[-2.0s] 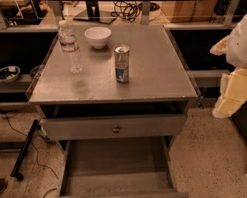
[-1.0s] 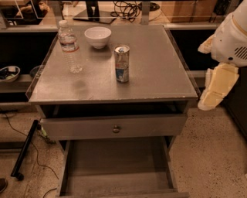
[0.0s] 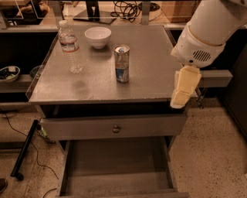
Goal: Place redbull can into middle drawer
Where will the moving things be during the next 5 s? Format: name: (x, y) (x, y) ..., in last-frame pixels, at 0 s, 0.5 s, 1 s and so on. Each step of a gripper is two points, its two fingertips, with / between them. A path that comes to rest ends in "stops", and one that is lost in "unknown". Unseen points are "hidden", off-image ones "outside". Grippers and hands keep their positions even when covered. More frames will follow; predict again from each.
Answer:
robot gripper with yellow fingers: (174, 105)/(172, 53) (163, 98)/(163, 50) (153, 89)/(155, 46) (148, 86)/(149, 46) (144, 85)/(146, 47) (137, 81)/(139, 45) (123, 73)/(125, 39) (126, 77)/(127, 42) (125, 79)/(125, 43) (123, 79)/(123, 43) (126, 77)/(125, 42)

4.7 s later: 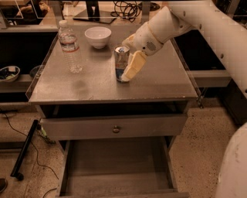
robot gripper with yellow fingers: (123, 79)/(123, 43) (128, 75)/(126, 42) (129, 76)/(128, 43) (130, 79)/(129, 47) (130, 81)/(130, 50) (128, 83)/(128, 52) (123, 83)/(123, 53) (118, 81)/(119, 53) (116, 78)/(118, 56) (114, 73)/(116, 61) (114, 71)/(116, 61)

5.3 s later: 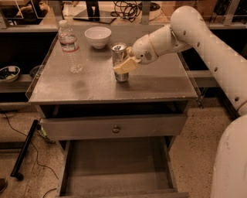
silver and blue Red Bull can: (120, 62) (126, 54) (133, 46) (142, 47) (151, 53) (154, 54) (161, 57) (163, 70) (159, 86) (155, 99) (152, 110)
robot gripper with yellow fingers: (114, 69)/(116, 59) (119, 61)/(121, 51) (126, 55)/(128, 44) (133, 56)/(136, 44) (141, 61)/(144, 49) (144, 63)/(147, 51) (150, 67)/(154, 54) (152, 80)/(156, 67) (148, 95)/(151, 82) (144, 108)/(147, 96) (141, 118)/(145, 106)

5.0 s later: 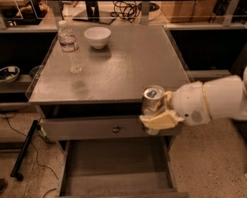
silver and blue Red Bull can: (152, 110) (149, 122) (147, 130) (145, 135) (145, 138) (145, 140) (144, 143) (140, 144) (138, 145) (133, 150) (132, 152)
robot gripper with yellow fingers: (141, 118)/(145, 106) (138, 129)/(143, 118) (135, 136)/(141, 125) (134, 140)/(140, 130) (134, 142)/(141, 132) (134, 143)/(143, 133) (133, 145)/(142, 136) (129, 146)/(139, 138) (128, 147)/(138, 138) (124, 151)/(135, 143) (122, 153)/(134, 146)

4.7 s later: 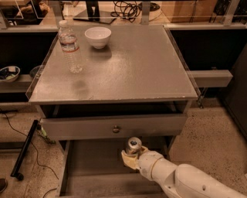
silver and blue Red Bull can: (132, 151) (132, 153) (131, 152) (131, 152) (131, 153) (132, 155) (131, 156) (130, 156) (129, 156) (124, 160) (122, 161)
robot gripper with yellow fingers: (122, 152)/(134, 145) (122, 154)/(134, 146) (122, 153)/(134, 146) (122, 151)/(135, 146) (123, 152)/(136, 147) (123, 154)/(137, 150) (123, 155)/(137, 152) (123, 155)/(136, 152) (122, 156)/(135, 153) (116, 160)/(130, 158) (114, 160)/(128, 159)

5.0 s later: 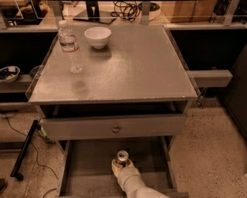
silver and blue Red Bull can: (122, 161) (121, 157) (120, 158) (120, 159) (121, 159) (123, 153) (124, 153) (123, 156) (122, 159) (120, 161) (119, 162)
robot gripper with yellow fingers: (114, 160)/(128, 159) (113, 157)/(127, 155) (112, 158)/(127, 156) (112, 159)/(127, 158) (113, 158)/(128, 157) (115, 153)/(130, 152) (116, 153)/(130, 152) (116, 156)/(130, 155) (114, 159)/(129, 159) (112, 161)/(127, 161) (111, 162)/(126, 162)

